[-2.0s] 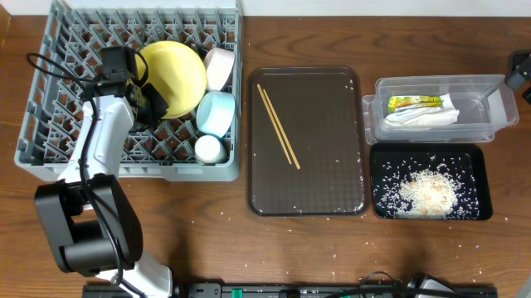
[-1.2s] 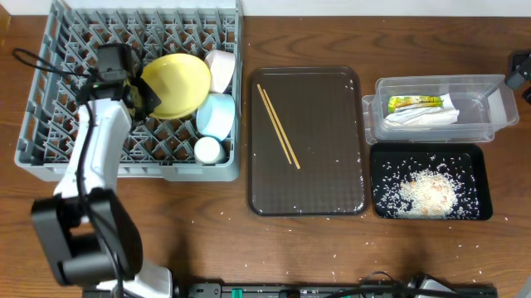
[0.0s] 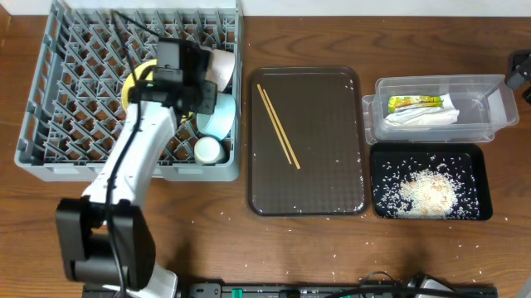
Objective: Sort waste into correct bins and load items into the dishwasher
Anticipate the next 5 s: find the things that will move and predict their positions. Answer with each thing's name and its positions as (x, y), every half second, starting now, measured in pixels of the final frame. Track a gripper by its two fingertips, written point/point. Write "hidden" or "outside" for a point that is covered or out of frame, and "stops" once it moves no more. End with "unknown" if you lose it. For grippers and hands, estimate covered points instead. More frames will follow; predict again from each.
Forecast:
yellow plate: (157, 93) (156, 91) (151, 90) (141, 90) (131, 89) (131, 89) (132, 89) (141, 88) (151, 87) (160, 90) (163, 101)
robot's left gripper: (196, 92)/(205, 93) (204, 96)/(206, 97) (196, 98)/(199, 98) (186, 97)/(189, 97) (175, 97)/(178, 97) (159, 82)/(162, 82) (160, 88)/(163, 88) (167, 94)/(170, 94) (178, 105)/(179, 105) (176, 104)/(182, 104) (209, 91)/(226, 90)

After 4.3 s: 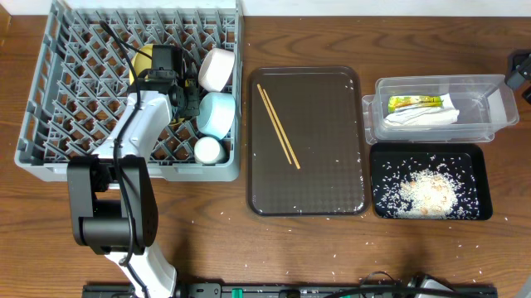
yellow plate: (159, 85) (162, 96) (164, 107) (167, 118) stops
wooden chopstick: (275, 124) (275, 124) (275, 124) (275, 124) (274, 126) (274, 129) hidden hidden hidden hidden (197, 70)
robot's left gripper: (178, 106)/(180, 106) (180, 85)/(197, 85) (260, 115)/(276, 113) (265, 137)/(276, 132) (270, 137)/(278, 134) (276, 136)/(277, 135) (276, 132)/(277, 132) (212, 74)/(214, 74) (180, 52)/(182, 52) (215, 70)/(225, 70) (275, 114)/(289, 115)

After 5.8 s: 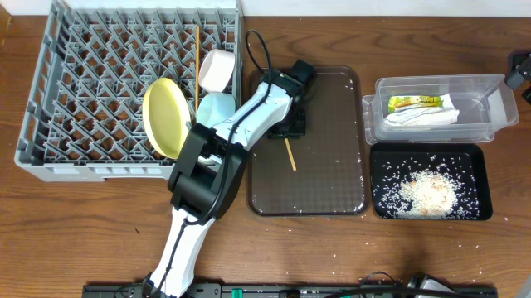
wooden chopstick: (283, 128) (284, 130) hidden (197, 68) (197, 73) stops
robot's left gripper: (278, 134)/(288, 134) (282, 133)/(284, 133) (211, 36)/(213, 36) (177, 37)/(181, 37) (155, 47)/(183, 49) (152, 122)/(190, 119) (162, 186)/(203, 176) (133, 185)/(175, 166) (133, 163)/(174, 154) (136, 178)/(177, 170) (132, 176)/(173, 168)

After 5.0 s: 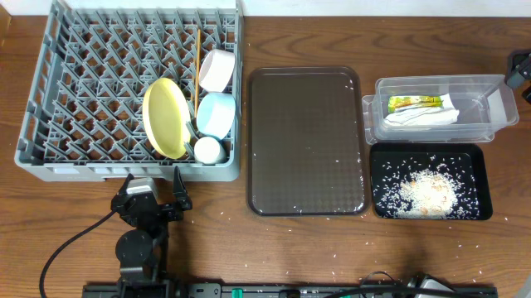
robot's right gripper: (515, 54)/outside (515, 54)/outside (510, 58)/outside (424, 73)/(482, 65) (389, 150)/(439, 140) (380, 171)/(427, 161) (378, 174)/(425, 165) stops

